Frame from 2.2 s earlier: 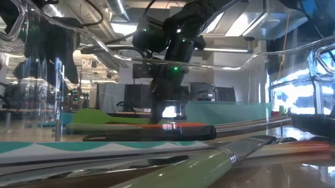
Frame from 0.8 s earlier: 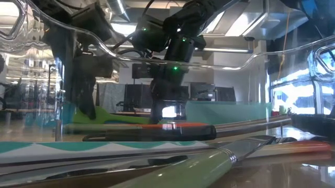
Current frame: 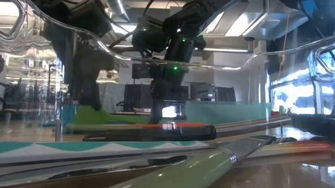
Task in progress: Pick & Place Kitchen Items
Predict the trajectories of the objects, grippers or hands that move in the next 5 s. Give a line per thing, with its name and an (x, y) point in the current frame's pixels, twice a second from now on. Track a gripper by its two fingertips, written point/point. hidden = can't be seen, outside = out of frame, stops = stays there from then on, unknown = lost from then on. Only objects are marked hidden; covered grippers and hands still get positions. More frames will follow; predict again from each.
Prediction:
green silicone spatula: (116, 118) (116, 118) (116, 118) (116, 118) (118, 114) (132, 95) (145, 69) (144, 61) (141, 63) (139, 65) (136, 69)
robot's left gripper: (99, 113)/(103, 108) (98, 107)/(101, 102) (96, 112)/(98, 107) (93, 127)/(95, 126) (93, 126)/(93, 126) (113, 103)/(114, 102) (124, 79)/(125, 78) (119, 75)/(119, 74) (114, 78)/(114, 77) stops
robot's right gripper: (154, 140)/(154, 138) (154, 140)/(154, 138) (154, 140)/(154, 138) (154, 140)/(154, 138) (158, 120)/(158, 119) (173, 91)/(173, 92) (161, 59)/(166, 62) (155, 53)/(163, 57) (148, 50)/(155, 54) (158, 49)/(164, 51) (166, 50)/(169, 51)

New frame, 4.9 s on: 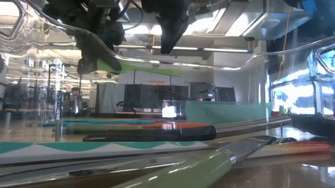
green silicone spatula: (136, 68) (136, 69) (146, 58) (137, 69) (126, 54) (126, 42) (126, 30) (129, 18) (146, 7) hidden hidden
robot's left gripper: (114, 80)/(114, 79) (113, 80)/(114, 79) (128, 65)/(128, 64) (119, 74)/(119, 74) (94, 55)/(95, 54) (76, 60)/(76, 59) (88, 50)/(88, 49) (123, 20)/(123, 19) (156, 8)/(156, 7) outside outside
robot's right gripper: (164, 50)/(168, 51) (167, 51)/(170, 52) (162, 40)/(164, 45) (123, 47)/(128, 56) (126, 60)/(130, 67) (141, 55)/(144, 62) outside/(173, 10) outside outside outside outside

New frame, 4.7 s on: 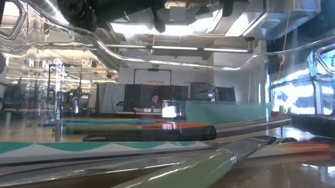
green silicone spatula: hidden hidden hidden hidden (226, 51) (227, 68) (224, 91) (209, 93) (210, 96) hidden hidden
robot's left gripper: outside outside outside (194, 3)/outside (189, 45)/(192, 30) (186, 37)/(189, 23) (183, 24)/(184, 12) (182, 19)/(183, 7) stops
robot's right gripper: outside outside outside outside (213, 26)/(213, 27) (211, 75)/(211, 75) (215, 97)/(215, 96) (211, 104)/(211, 104) (212, 105)/(212, 105) (214, 106)/(214, 105) (207, 79)/(207, 78)

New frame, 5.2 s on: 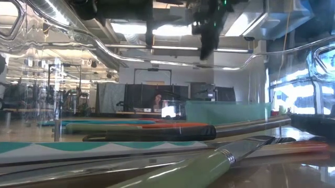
teal silicone spatula: (99, 121) (99, 121) (99, 121) (99, 121) (99, 121) (99, 121) (101, 121) (105, 119) (104, 115) stops
robot's left gripper: (181, 16)/(182, 4) (175, 4)/outside (125, 52)/(126, 42) (102, 79)/(103, 72) (107, 90)/(107, 85) (110, 101)/(111, 98) (112, 130)/(112, 130) (110, 133)/(111, 132) (113, 128)/(114, 128) stops
robot's right gripper: (200, 59)/(201, 60) (194, 17)/(194, 21) outside outside outside outside outside outside outside outside outside

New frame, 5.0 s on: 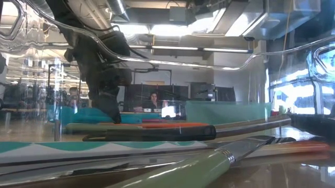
teal silicone spatula: (103, 115) (110, 118) (111, 119) (114, 117) (120, 109) (127, 100) (131, 90) (134, 83) (136, 79) (138, 78) (139, 75)
robot's left gripper: (114, 129)/(114, 128) (115, 128)/(116, 126) (117, 126)/(118, 126) (124, 120)/(124, 119) (127, 113)/(128, 112) (131, 112)/(131, 111) (140, 88)/(140, 87) (144, 82)/(145, 81) (146, 81)/(146, 79) (146, 81)/(146, 78) (142, 79)/(147, 62)
robot's right gripper: outside outside outside outside/(168, 16) (156, 66)/(168, 79) (141, 72)/(154, 87) (146, 77)/(157, 89) (145, 74)/(155, 86) (149, 78)/(153, 83) (148, 77)/(149, 78) (150, 81)/(152, 82)

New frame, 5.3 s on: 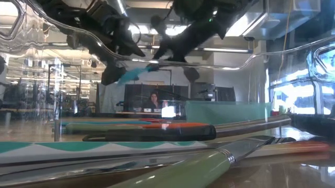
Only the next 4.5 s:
teal silicone spatula: (139, 73) (182, 63) (200, 67) (211, 71) (218, 72) (223, 74) (228, 76) (232, 84) (232, 90) (228, 95)
robot's left gripper: (139, 77)/(144, 56) (137, 68)/(142, 46) (136, 69)/(141, 46) (136, 69)/(141, 46) (139, 68)/(145, 46) (144, 65)/(151, 45) stops
robot's right gripper: (147, 67)/(148, 68) (183, 55)/(184, 56) (194, 55)/(195, 56) (201, 60)/(202, 60) (209, 64)/(210, 64) (216, 68)/(216, 68) (219, 73)/(219, 72) (220, 81)/(220, 81) (220, 88)/(220, 88) (219, 95)/(219, 95)

